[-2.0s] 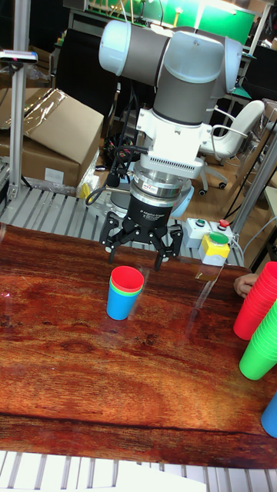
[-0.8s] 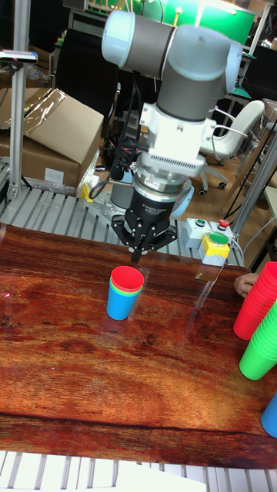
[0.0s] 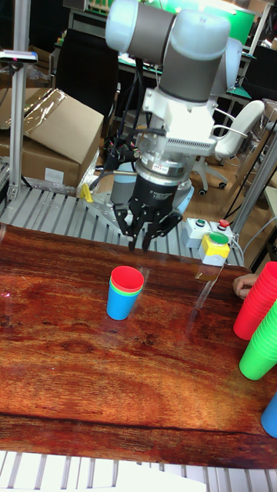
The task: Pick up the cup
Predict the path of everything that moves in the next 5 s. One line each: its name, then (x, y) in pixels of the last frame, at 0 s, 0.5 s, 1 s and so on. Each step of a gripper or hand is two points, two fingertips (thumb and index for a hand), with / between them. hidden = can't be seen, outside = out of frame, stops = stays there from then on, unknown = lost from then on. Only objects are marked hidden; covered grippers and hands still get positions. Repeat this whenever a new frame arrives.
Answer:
black two-finger gripper: (131, 251)/(145, 251) (133, 259)/(137, 259) (126, 258)/(142, 257) (118, 256)/(147, 254) (114, 254)/(150, 252) (116, 257)/(151, 254) (115, 266)/(151, 264) (114, 276)/(149, 273) (113, 282)/(147, 279) (111, 284)/(145, 281) (112, 285)/(145, 282)

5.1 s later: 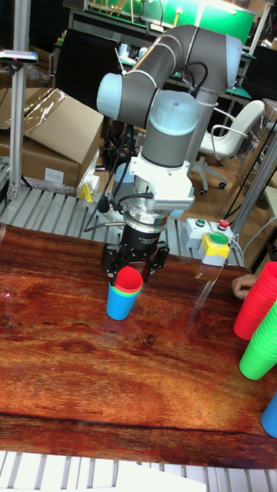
red plastic cup: (125, 289) (126, 287) (127, 285) (130, 284) (131, 285) (130, 288) (130, 290) stops
green plastic cup: (123, 294) (124, 292) (126, 291) (129, 290) (129, 291) (129, 293) (129, 295) stops
blue plastic cup: (122, 299) (123, 297) (124, 295) (128, 295) (128, 296) (128, 298) stops
black two-finger gripper: (113, 285)/(145, 282) (116, 283)/(144, 281) (119, 281)/(144, 278) (118, 280)/(149, 278) (117, 281)/(149, 278) (115, 282)/(144, 280) (114, 284)/(139, 281) (112, 285)/(133, 283) (111, 286)/(129, 284) (113, 285)/(127, 283) (115, 284)/(126, 283)

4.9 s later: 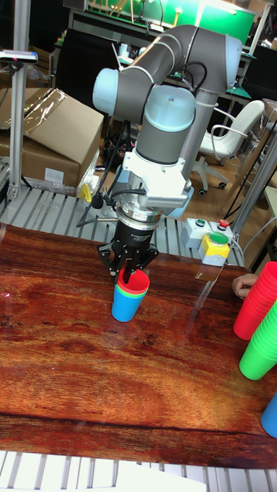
red plastic cup: (130, 290) (131, 290) (132, 289) (134, 287) (136, 285) (138, 283) (140, 281) (141, 279) (142, 276) (142, 272) (143, 270)
green plastic cup: (129, 295) (130, 295) (131, 294) (132, 292) (135, 290) (137, 287) (139, 285) (140, 283) (140, 280) (141, 277) (141, 274)
blue plastic cup: (128, 300) (128, 300) (129, 299) (130, 299) (131, 299) (132, 298) (133, 298) stops
black two-finger gripper: (115, 284)/(126, 283) (116, 284)/(124, 283) (119, 282)/(123, 281) (121, 281)/(125, 280) (123, 279)/(127, 278) (126, 277)/(129, 276) (127, 275)/(131, 274) (128, 273)/(132, 272) (128, 269)/(132, 268) (129, 266)/(133, 264) (129, 263)/(133, 262)
human hand: (238, 293)/(236, 295) (238, 293)/(236, 295) (238, 293)/(236, 295) (238, 293)/(236, 295) (238, 293)/(236, 295) (238, 293)/(236, 295) (238, 293)/(236, 295) (238, 293)/(236, 295) (232, 286)/(226, 283) (227, 279)/(216, 271) (211, 276)/(196, 263)

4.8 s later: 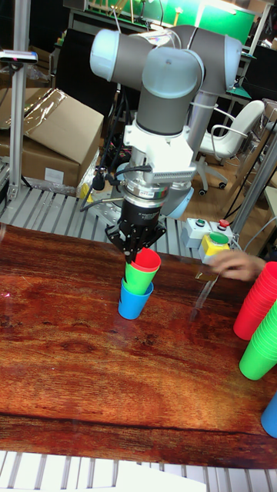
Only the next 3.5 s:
red plastic cup: (143, 270) (143, 269) (142, 270) (142, 269) (143, 268) (145, 266) (148, 255) (152, 245)
green plastic cup: (141, 275) (141, 274) (140, 274) (138, 279) (136, 286) (135, 293) stops
black two-finger gripper: (129, 263)/(133, 262) (129, 263)/(133, 262) (129, 263)/(133, 262) (129, 263)/(133, 261) (130, 261)/(134, 260) (132, 258)/(136, 257) (136, 247)/(140, 246) (140, 236)/(144, 234)
human hand: (223, 275)/(209, 264) (193, 279)/(175, 262) (178, 281)/(161, 264) (185, 278)/(170, 263) (199, 271)/(188, 260) (212, 268)/(204, 260) (225, 280)/(218, 276) (238, 291)/(232, 293)

